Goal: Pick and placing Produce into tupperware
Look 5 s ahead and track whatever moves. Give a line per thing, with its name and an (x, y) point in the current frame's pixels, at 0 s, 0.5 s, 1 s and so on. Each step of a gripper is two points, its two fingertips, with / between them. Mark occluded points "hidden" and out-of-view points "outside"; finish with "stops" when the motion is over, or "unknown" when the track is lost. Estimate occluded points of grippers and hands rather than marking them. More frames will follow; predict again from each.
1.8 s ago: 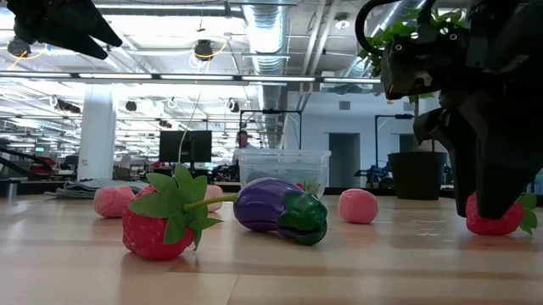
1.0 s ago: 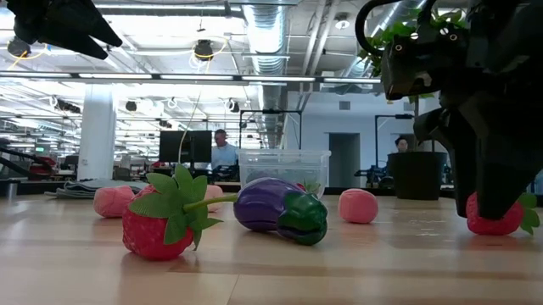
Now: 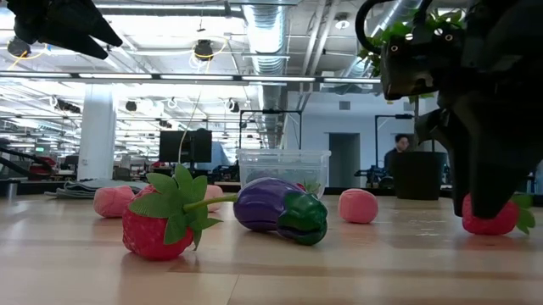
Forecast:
red toy strawberry: (495, 213) (482, 210) (466, 197) (426, 145) (369, 93) (315, 81) (282, 87) (277, 100) (289, 117) (287, 145) hidden
robot's right gripper: (480, 215)/(463, 215) (466, 210)/(453, 212) (457, 204)/(446, 208) (403, 130)/(402, 146) (353, 78)/(358, 99) (298, 68)/(306, 87) (271, 79)/(280, 92) (271, 93)/(279, 103) (285, 112)/(292, 120) (280, 140)/(288, 146) (280, 139)/(291, 147)

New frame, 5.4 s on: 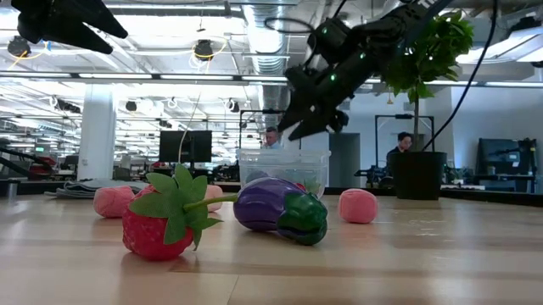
robot's left gripper: (112, 51)/(125, 36) (113, 49)/(126, 35) (113, 49)/(126, 35) (114, 48)/(126, 35) (114, 48)/(126, 35) (114, 49)/(125, 36) (119, 53)/(122, 45) (115, 87)/(88, 71) (127, 111)/(86, 97) (131, 151)/(85, 144) (143, 173)/(103, 170)
robot's right gripper: (278, 128)/(290, 138) (303, 96)/(309, 108) (312, 114)/(315, 127) (314, 130)/(315, 139) (314, 147)/(317, 153) (305, 165)/(309, 169) (303, 164)/(306, 169) (285, 95)/(292, 113) (294, 47)/(303, 69) (321, 28)/(333, 51) (385, 3)/(396, 31)

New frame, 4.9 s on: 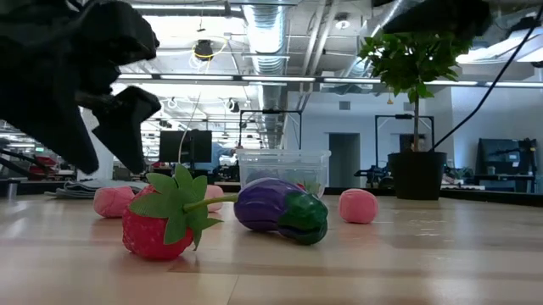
pink rounded toy piece: (115, 202) (115, 202) (115, 202) (115, 202) (117, 202) (157, 166) (208, 122) (239, 113) (258, 126) (277, 140) hidden
robot's left gripper: (142, 170)/(100, 168) (141, 177)/(102, 170) (138, 195)/(95, 194) (143, 200)/(109, 200) (131, 204)/(113, 205) (152, 195)/(141, 195) (215, 113)/(212, 108) (243, 107)/(245, 102) (274, 124)/(277, 121) (288, 145)/(292, 142) (283, 149)/(290, 145)
robot's right gripper: (373, 2)/(384, 30) (406, 9)/(416, 40) (401, 15)/(412, 45) (403, 11)/(413, 42) (403, 11)/(413, 42) (403, 11)/(413, 42) (403, 12)/(413, 42) (403, 13)/(414, 43) (401, 16)/(413, 45) (410, 7)/(419, 39) (410, 8)/(419, 40)

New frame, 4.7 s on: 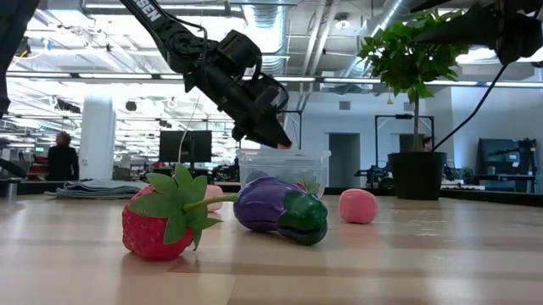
robot's left gripper: (285, 148)/(290, 145) (285, 142)/(292, 138) (266, 116)/(265, 108) (236, 141)/(230, 132) (218, 153)/(207, 145) (217, 175)/(202, 173) (214, 197)/(198, 198) (218, 198)/(202, 199) (220, 198)/(206, 199) stops
robot's right gripper: (410, 8)/(419, 40) (410, 8)/(419, 40) (411, 10)/(420, 41) (412, 12)/(420, 44) (413, 12)/(421, 45) (410, 13)/(419, 45) (410, 12)/(419, 44) (411, 13)/(419, 46) (412, 17)/(419, 43) stops

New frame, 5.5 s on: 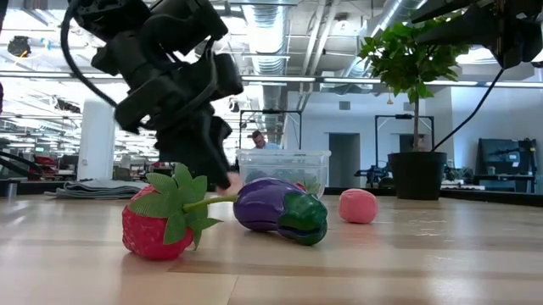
pink rounded toy piece: (229, 184) (269, 113) (268, 121) (278, 136) hidden hidden hidden hidden hidden hidden hidden
robot's left gripper: (236, 184)/(231, 184) (271, 112)/(273, 108) (269, 121)/(273, 118) (280, 136)/(284, 133) (279, 138)/(285, 134) (282, 106)/(288, 97) (232, 81)/(236, 69) (178, 85)/(183, 71) (162, 88)/(168, 73) (160, 91)/(167, 76) (159, 92)/(166, 78)
robot's right gripper: (412, 19)/(418, 41) (413, 20)/(419, 42) (411, 23)/(417, 44) (405, 29)/(412, 49) (406, 30)/(413, 51) (414, 80)/(421, 98) (389, 113)/(394, 128) (367, 143)/(360, 151) (334, 170)/(325, 174) (310, 185)/(304, 187) (302, 179)/(296, 182)

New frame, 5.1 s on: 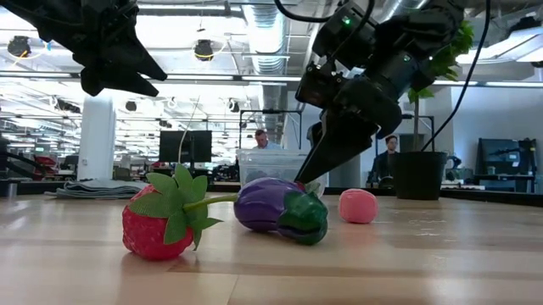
robot's right gripper: (302, 179)/(296, 182) (301, 176)/(294, 181) (300, 176)/(294, 181) (298, 188)/(292, 192) (290, 200)/(286, 204) (292, 203)/(289, 205) (292, 203)/(290, 206) (293, 203)/(291, 207) (298, 206)/(295, 209) (305, 210)/(301, 213) (304, 211)/(302, 213)

